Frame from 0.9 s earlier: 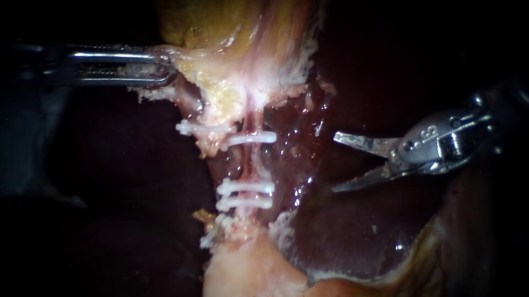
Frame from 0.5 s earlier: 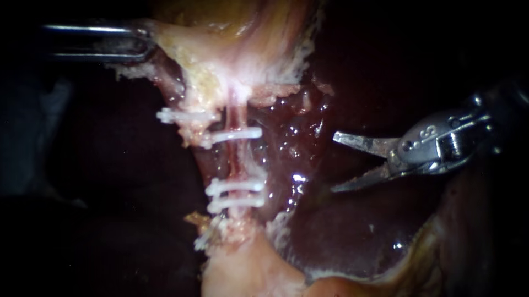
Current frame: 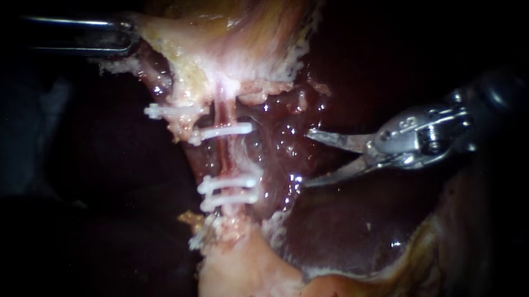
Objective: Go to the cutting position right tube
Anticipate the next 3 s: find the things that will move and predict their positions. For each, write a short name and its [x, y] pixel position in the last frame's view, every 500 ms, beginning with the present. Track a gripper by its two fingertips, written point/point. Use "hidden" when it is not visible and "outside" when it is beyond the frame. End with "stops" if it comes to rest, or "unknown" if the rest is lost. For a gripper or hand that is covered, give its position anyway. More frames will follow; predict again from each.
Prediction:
right gripper: [308, 133]/[303, 185] [250, 136]/[244, 181] [216, 144]/[213, 190] [222, 148]/[217, 193] [206, 150]/[203, 192] [189, 151]/[188, 192] [173, 152]/[174, 191]

